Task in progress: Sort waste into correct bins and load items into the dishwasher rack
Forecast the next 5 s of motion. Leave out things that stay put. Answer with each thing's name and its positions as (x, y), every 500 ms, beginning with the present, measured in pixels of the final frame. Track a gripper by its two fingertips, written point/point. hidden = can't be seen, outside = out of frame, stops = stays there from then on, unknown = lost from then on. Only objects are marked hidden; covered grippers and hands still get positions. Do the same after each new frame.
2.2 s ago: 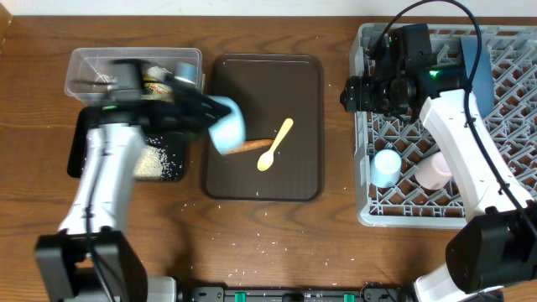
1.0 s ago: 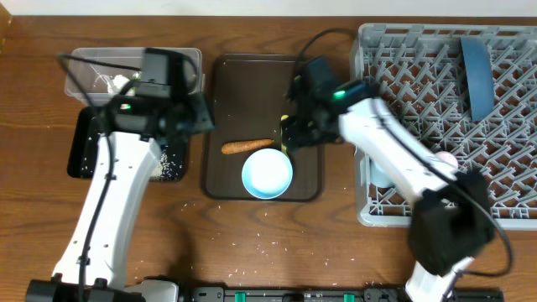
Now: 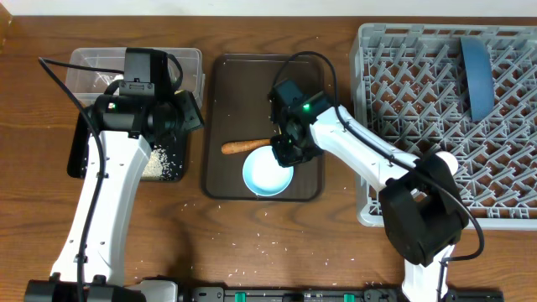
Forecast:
light blue bowl: (268, 171) (280, 145) hidden (420, 23) (413, 43) (402, 57) (389, 64) (380, 69) stops
dark blue plate: (477, 78) (477, 78) (477, 78) (477, 78) (477, 78) (477, 78) (477, 78) (475, 78) (472, 78) (448, 89) (448, 89)
robot's right gripper: (285, 161)/(289, 160) (292, 157)/(292, 157) (402, 40)/(402, 40) (429, 1)/(429, 1) (416, 25)/(416, 25) (398, 48)/(402, 41) (362, 57)/(377, 30) (325, 68)/(354, 40) (276, 119)/(295, 115) (280, 149)/(289, 149) (279, 143)/(280, 143)

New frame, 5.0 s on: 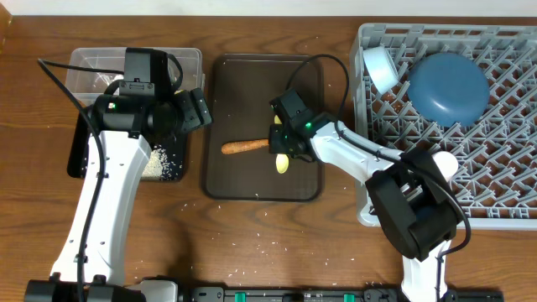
yellow spoon: (280, 144) (289, 148) (358, 103) (393, 110) (396, 132) (396, 137) stops
robot's left gripper: (168, 125)/(205, 111) (168, 125)/(205, 111) (168, 125)/(205, 111) (168, 125)/(205, 111) (168, 125)/(205, 111) (168, 125)/(205, 111) (168, 125)/(205, 111) (168, 125)/(205, 111) (168, 125)/(205, 111) (187, 119)/(209, 96) (240, 149)/(251, 125)
robot's right gripper: (279, 143)/(280, 143) (291, 144)/(291, 144) (374, 100)/(374, 100) (384, 106)/(390, 106) (380, 92)/(410, 87) (382, 105)/(433, 96) (401, 163)/(456, 154) (425, 179)/(485, 180) stops

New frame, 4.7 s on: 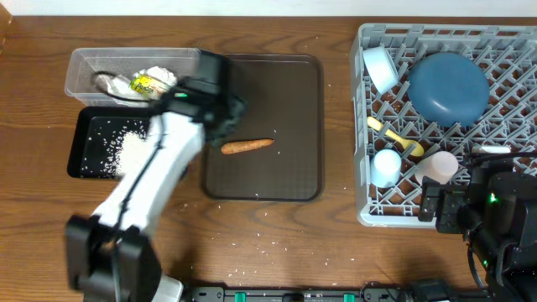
orange carrot: (247, 146) (247, 146) (248, 146) (207, 150) (156, 153) (135, 156) stops
robot's left gripper: (219, 131)/(236, 108) (241, 149)/(249, 127) (244, 146)/(246, 140) (208, 125)/(211, 119) (132, 147)/(135, 136) (120, 155)/(132, 132) (113, 166)/(137, 130) (101, 189)/(145, 170) (118, 163)/(165, 161) (137, 174)/(178, 171) (137, 174)/(178, 171)

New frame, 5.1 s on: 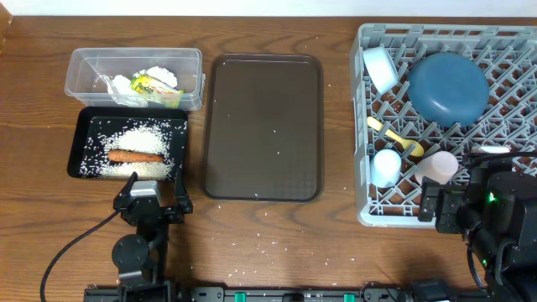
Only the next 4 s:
robot's right gripper: (424, 180)/(483, 182) (424, 180)/(483, 182) (421, 141)/(480, 144) (398, 152)/(448, 152) (392, 169)/(438, 169) stops

